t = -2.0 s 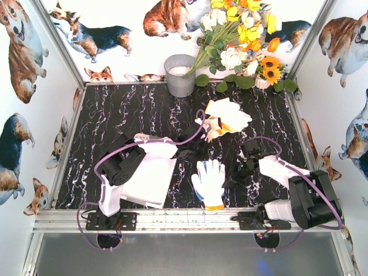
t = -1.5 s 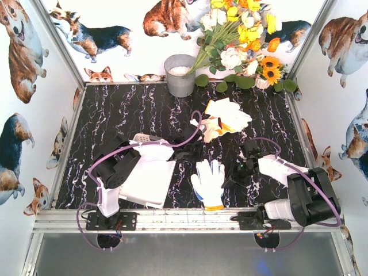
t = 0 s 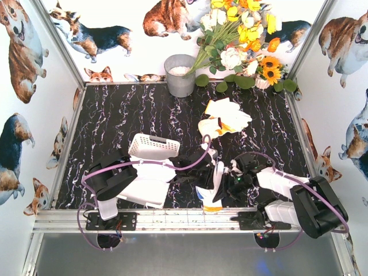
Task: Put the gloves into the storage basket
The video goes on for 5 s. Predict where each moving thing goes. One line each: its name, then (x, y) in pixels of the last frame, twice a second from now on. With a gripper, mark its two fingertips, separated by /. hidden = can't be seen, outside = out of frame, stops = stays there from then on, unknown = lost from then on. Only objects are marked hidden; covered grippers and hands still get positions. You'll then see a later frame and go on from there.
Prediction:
white and blue glove with yellow cuff: (210, 186) (209, 184) (208, 181) (207, 179) (206, 179) (207, 179) (207, 180) (206, 181) (205, 180) (206, 168) (188, 148)
robot's left gripper: (211, 187)/(213, 188) (211, 187)/(214, 188) (198, 183)/(206, 190) (200, 186)/(211, 202) (203, 186)/(211, 201) (207, 191)/(207, 192) (207, 191)/(207, 191) (207, 191)/(207, 192) (204, 193)/(204, 194) (199, 183)/(199, 183) (171, 157)/(172, 158)
robot's right gripper: (214, 202)/(219, 206) (212, 199)/(212, 200) (211, 195)/(211, 196) (209, 192)/(210, 192) (208, 190)/(209, 191) (206, 185)/(211, 190) (204, 180)/(211, 190) (202, 179)/(207, 188) (203, 183)/(203, 184) (203, 168)/(204, 168) (186, 149)/(186, 149)

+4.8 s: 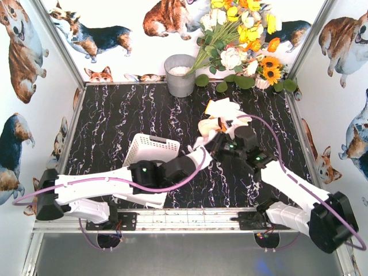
white and blue glove with yellow cuff: (198, 152) (168, 140) (164, 151) hidden hidden (168, 156) (168, 156) (166, 161) stops
white storage basket: (147, 171) (147, 171) (147, 171) (154, 169) (161, 167) (161, 167) (161, 166) (162, 164) stops
robot's left gripper: (185, 163)/(185, 164) (149, 153)/(149, 153) (142, 161)/(142, 161) (162, 169)/(163, 170) (162, 161)/(162, 162) (145, 159)/(145, 159) (146, 161)/(147, 175) (145, 148)/(153, 165) (134, 133)/(151, 145) (134, 136)/(153, 143) (145, 145)/(159, 146)
robot's right gripper: (196, 152)/(196, 153) (167, 146)/(167, 146) (158, 156)/(159, 156) (177, 161)/(178, 161) (181, 154)/(182, 155) (163, 151)/(164, 152) (166, 153)/(167, 153) (169, 155)/(170, 155) (167, 157)/(167, 157) (161, 155)/(173, 158) (178, 141)/(193, 143)

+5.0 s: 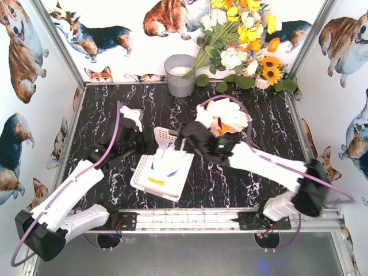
cream glove with red cuff: (209, 128) (209, 128) (209, 128) (209, 128) (209, 128) (206, 129) (213, 120) (223, 134) (218, 149) (216, 162) (219, 167)
robot's left gripper: (143, 145)/(158, 145) (169, 162)/(172, 162) (167, 163)/(171, 163) (163, 162)/(169, 162) (149, 130)/(167, 131) (130, 131)/(149, 133) (134, 126)/(152, 129) (168, 123)/(184, 131) (172, 133)/(188, 138) (170, 132)/(186, 137) (178, 142)/(195, 148)
robot's right gripper: (177, 143)/(191, 144) (206, 151)/(220, 153) (211, 157)/(225, 159) (215, 154)/(228, 156) (217, 134)/(229, 140) (213, 125)/(217, 127) (218, 113)/(218, 113) (229, 122)/(229, 122) (230, 141)/(230, 141) (230, 153)/(230, 154) (235, 163)/(251, 171)

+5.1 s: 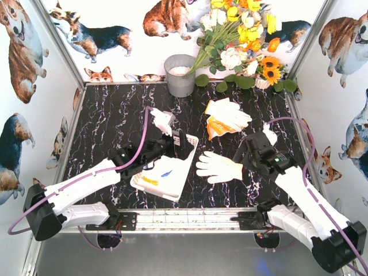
cream glove with red cuff: (219, 168) (219, 168) (225, 171) (233, 176) (235, 177) (230, 175) (226, 173) (223, 170) stops
robot's left gripper: (177, 141)/(193, 146) (168, 139)/(186, 143) (164, 140)/(183, 143) (164, 142)/(182, 145) (162, 142)/(181, 146) (157, 141)/(176, 144) (154, 142)/(173, 145) (152, 142)/(171, 145) (123, 128)/(143, 127) (116, 129)/(135, 130) (117, 128)/(137, 129)
robot's right gripper: (235, 159)/(250, 166) (209, 161)/(212, 162) (219, 157)/(223, 158) (239, 169)/(246, 172) (226, 176)/(240, 176) (222, 174)/(232, 172) (220, 169)/(228, 171) (214, 157)/(226, 162) (237, 130)/(246, 133) (234, 121)/(242, 124) (222, 99)/(231, 103)

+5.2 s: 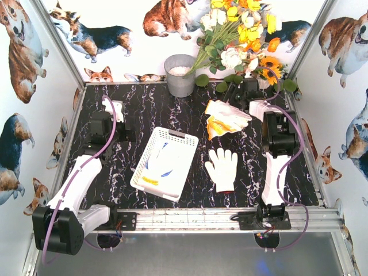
cream glove with red cuff: (226, 114) (226, 114) (226, 116) (227, 119) (230, 113) (239, 105) (241, 131) (237, 146) (232, 154) (230, 147) (223, 142)
white glove with orange cuff: (228, 114) (228, 114) (228, 117) (229, 122) stops
glove with yellow-orange palm: (224, 126) (224, 126) (224, 129) (224, 135) stops
robot's left gripper: (118, 128)/(137, 130) (120, 128)/(139, 129) (121, 128)/(139, 130) (121, 127)/(140, 129) (122, 126)/(140, 128) (123, 125)/(142, 127) (164, 127)/(180, 135) (209, 133)/(224, 145) (222, 139)/(229, 146) (223, 139)/(223, 139) (224, 136)/(224, 136)
robot's right gripper: (221, 98)/(230, 102) (221, 93)/(229, 95) (222, 98)/(223, 98) (226, 100)/(226, 100) (234, 92)/(234, 92) (247, 80)/(247, 80) (247, 109)/(247, 109) (235, 134)/(235, 134) (233, 135)/(233, 135) (231, 135)/(245, 141) (241, 135)/(257, 143)

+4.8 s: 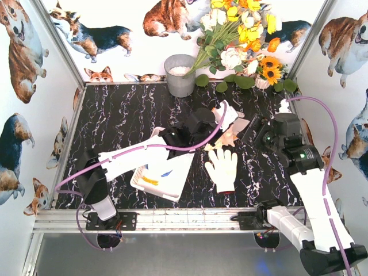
cream glove with red cuff: (223, 136) (222, 153) (223, 164) (223, 172) (221, 172) (221, 171) (221, 171) stops
robot's left gripper: (224, 131)/(224, 131) (225, 160)/(225, 160) (226, 180)/(227, 181) (219, 166)/(228, 172) (214, 162)/(223, 162) (216, 157)/(221, 157) (221, 155)/(222, 155) (219, 154)/(219, 154) (222, 149)/(222, 149) (223, 148)/(223, 148) (215, 148)/(224, 149)
robot's right gripper: (238, 135)/(253, 142) (240, 143)/(255, 153) (232, 160)/(245, 172) (231, 170)/(238, 174) (228, 169)/(233, 171) (226, 160)/(231, 161) (227, 158)/(228, 158) (229, 156)/(230, 156) (233, 155)/(233, 155) (235, 155)/(236, 156) (233, 158)/(242, 162)

